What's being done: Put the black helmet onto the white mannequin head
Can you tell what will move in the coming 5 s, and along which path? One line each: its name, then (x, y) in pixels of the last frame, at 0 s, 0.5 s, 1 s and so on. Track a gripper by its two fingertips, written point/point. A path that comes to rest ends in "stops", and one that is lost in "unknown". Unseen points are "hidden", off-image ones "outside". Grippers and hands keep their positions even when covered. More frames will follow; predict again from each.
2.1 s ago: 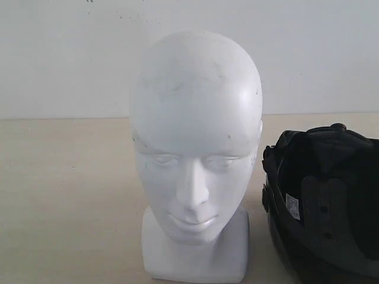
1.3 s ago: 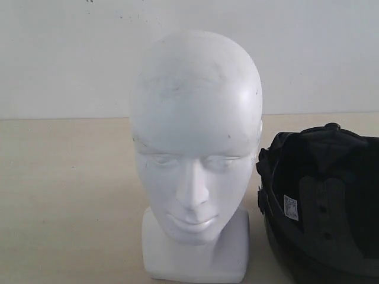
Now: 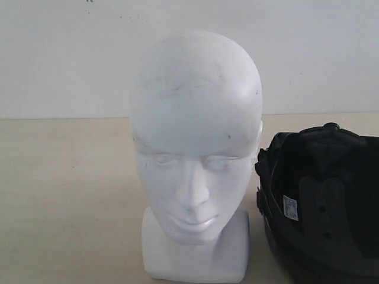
robot's right gripper: outside outside outside outside outside outside (347, 219)/(348, 219) (318, 236)/(359, 215) (304, 235)/(352, 214) (296, 260)/(341, 238) (280, 250)/(324, 229)

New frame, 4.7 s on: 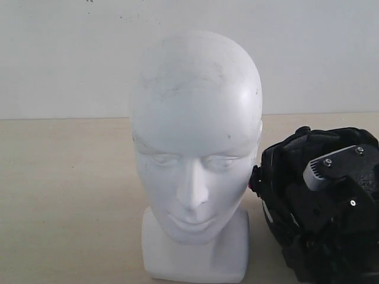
black helmet with tinted visor: (326, 201) (327, 201) (328, 200) (333, 200) (331, 140) (336, 68) hidden (368, 41) (273, 15) hidden (83, 24)
robot's right gripper: (291, 257)/(335, 235) (274, 241)/(311, 225) (278, 237)/(300, 228) (286, 225)/(303, 215) (288, 168)/(307, 158) (309, 58)/(335, 46) outside outside stops

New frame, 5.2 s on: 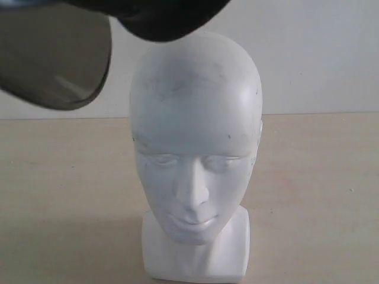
black helmet with tinted visor: (83, 24) (68, 38) (65, 80) (81, 82) (97, 84) (115, 92) (141, 104) (155, 101) (163, 95) (179, 100) (186, 104)
robot's right gripper: outside outside outside outside outside outside outside outside/(283, 14) outside/(294, 14) outside/(315, 25) (298, 20)/(313, 51)

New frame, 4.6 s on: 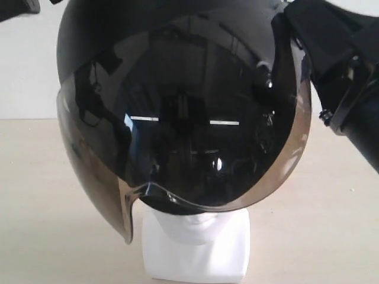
black helmet with tinted visor: (182, 101) (187, 105) (191, 109) (193, 114) (194, 117) stops
robot's left gripper: outside outside outside outside (182, 5)/(183, 6) outside stops
robot's right gripper: (308, 1)/(317, 37) (300, 27)/(316, 57) (324, 60)/(324, 60) outside outside stops

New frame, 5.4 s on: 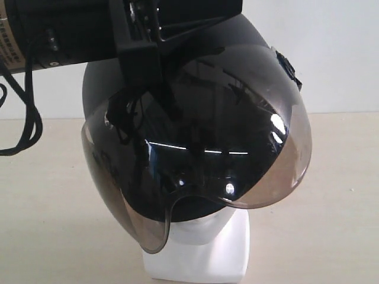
robot's right gripper: outside outside outside outside outside outside (368, 32)/(368, 32) (320, 44)/(326, 46) (310, 51)/(334, 58) (284, 73)/(307, 80) (290, 89)/(300, 92)

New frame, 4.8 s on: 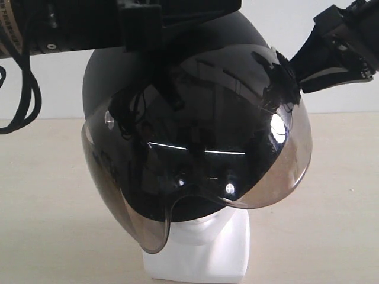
black helmet with tinted visor: (194, 117) (194, 117) (201, 112) (208, 109) (206, 110) (198, 112) (196, 112) (196, 112) (196, 112) (195, 116) (194, 121)
robot's left gripper: outside outside outside (172, 2)/(174, 3) (161, 15)/(163, 16) (158, 16)/(159, 17) (156, 16)/(158, 16) outside outside outside outside
robot's right gripper: (284, 81)/(306, 87) (295, 94)/(295, 94) (304, 135)/(304, 135) (312, 131)/(312, 131) (304, 123)/(304, 123) (299, 126)/(316, 127) (331, 71)/(345, 72) outside (245, 27)/(245, 27) (201, 54)/(201, 54) (185, 73)/(185, 73)

